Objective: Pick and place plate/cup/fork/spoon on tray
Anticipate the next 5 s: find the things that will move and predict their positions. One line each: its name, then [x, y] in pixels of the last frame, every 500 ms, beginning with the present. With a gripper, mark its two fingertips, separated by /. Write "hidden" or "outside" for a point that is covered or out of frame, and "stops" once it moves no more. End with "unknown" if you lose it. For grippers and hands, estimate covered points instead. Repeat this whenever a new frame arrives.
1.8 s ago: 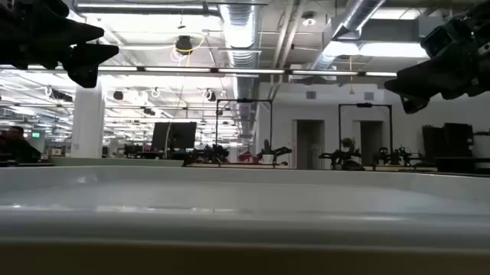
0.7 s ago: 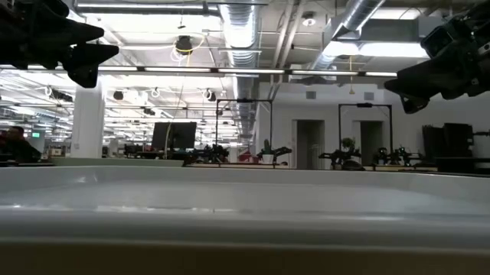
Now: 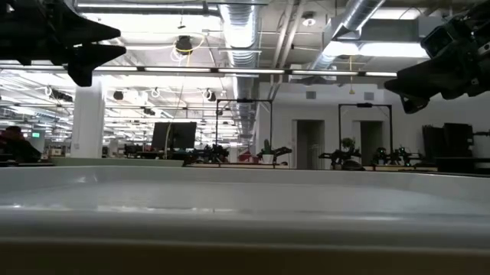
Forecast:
robot's left gripper: [125, 51]/[120, 36] [125, 45]/[122, 29] [121, 35]/[120, 18] [130, 23]/[134, 4] [132, 46]/[148, 33] [157, 95]/[171, 83] [141, 129]/[157, 126] [93, 126]/[110, 120] [60, 48]/[70, 1] outside outside
robot's right gripper: [397, 77]/[384, 87] [398, 26]/[384, 45] [393, 15]/[382, 34] [391, 17]/[380, 36] [386, 24]/[376, 46] [388, 21]/[377, 44] [390, 21]/[378, 45] [391, 29]/[379, 53] [391, 31]/[379, 55] [389, 39]/[378, 63] [389, 40]/[378, 63]

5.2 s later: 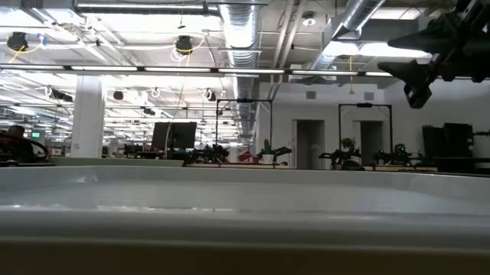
teal cup: hidden hidden hidden hidden hidden [61, 23] [146, 79] [141, 123] [176, 92] [224, 109] [272, 126]
robot's left gripper: outside outside outside outside outside outside [135, 66]/[135, 66] [128, 104]/[128, 104] [161, 85]/[161, 85] [262, 98]/[262, 98] [295, 126]/[295, 126]
robot's right gripper: [389, 42]/[378, 65] [388, 48]/[378, 70] [388, 49]/[378, 71] [388, 50]/[378, 72] [388, 52]/[378, 74] [388, 60]/[378, 82] [388, 65]/[379, 87] [388, 69]/[380, 90] [388, 70]/[380, 92] stops

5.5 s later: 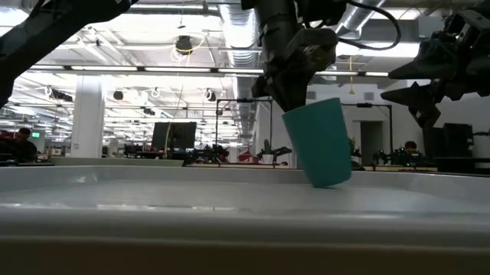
teal cup: [319, 143] [324, 144] [330, 146] stops
robot's left gripper: [298, 124]/[299, 124] [306, 122]/[309, 121] [309, 122]/[317, 118] [306, 95]/[314, 90] [218, 25]/[223, 21] [128, 65]/[141, 63] [99, 131]/[115, 127] [88, 145]/[105, 139] [106, 138]/[119, 134] [155, 102]/[165, 99] [138, 116]/[147, 116]

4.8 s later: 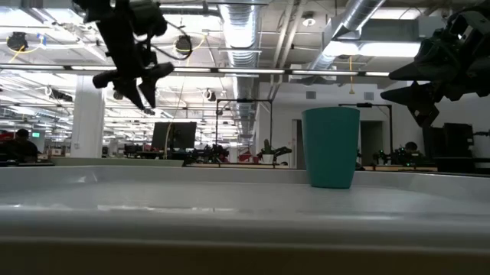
pale green plate: [117, 164] [117, 164] [119, 163] [123, 162] [138, 160] [142, 164] [145, 164] [155, 163] [164, 162] [175, 153] [191, 117]
robot's left gripper: [144, 109]/[153, 109] [134, 135]/[143, 135] [138, 147]/[145, 150] [133, 156]/[137, 159] [133, 152]/[138, 154] [140, 149]/[144, 150] [135, 158]/[139, 158] [129, 167]/[133, 167] [132, 165]/[133, 165] [142, 146]/[142, 146] [152, 113]/[152, 113]

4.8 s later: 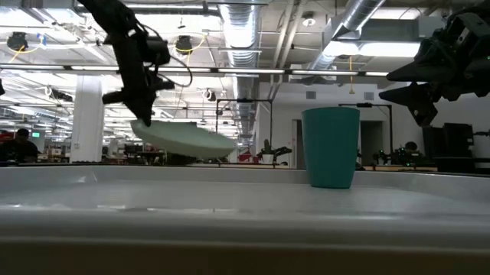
pale green plate: [184, 140] [202, 82] [208, 17] [198, 7] [237, 9] [307, 20] [334, 30] [348, 57] [357, 88] [364, 122] [371, 170]
robot's left gripper: [148, 125]/[148, 125] [162, 86]/[162, 86] [169, 49]/[169, 49] [149, 29]/[149, 29] [158, 62]/[158, 62] [197, 80]/[197, 80] [189, 95]/[189, 95] [208, 134]/[208, 134] [201, 153]/[201, 153] [206, 163]/[207, 163] [227, 153]/[239, 145]
robot's right gripper: [387, 78]/[380, 97] [387, 78]/[380, 97] [387, 78]/[380, 97] [387, 78]/[379, 98] [387, 78]/[379, 98] [387, 79]/[379, 98] [387, 81]/[379, 100] [386, 86]/[379, 105] stops

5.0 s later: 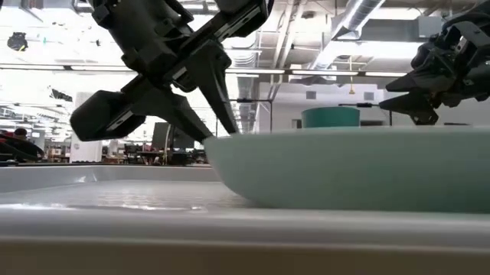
robot's left gripper: [227, 153]/[239, 145] [231, 157]/[248, 146] [235, 111]/[254, 92] outside outside outside outside outside outside [205, 5]/outside [206, 8]/outside
robot's right gripper: [386, 89]/[379, 107] [386, 89]/[379, 107] [386, 88]/[380, 108] [444, 88]/[441, 109] outside outside outside outside outside outside outside

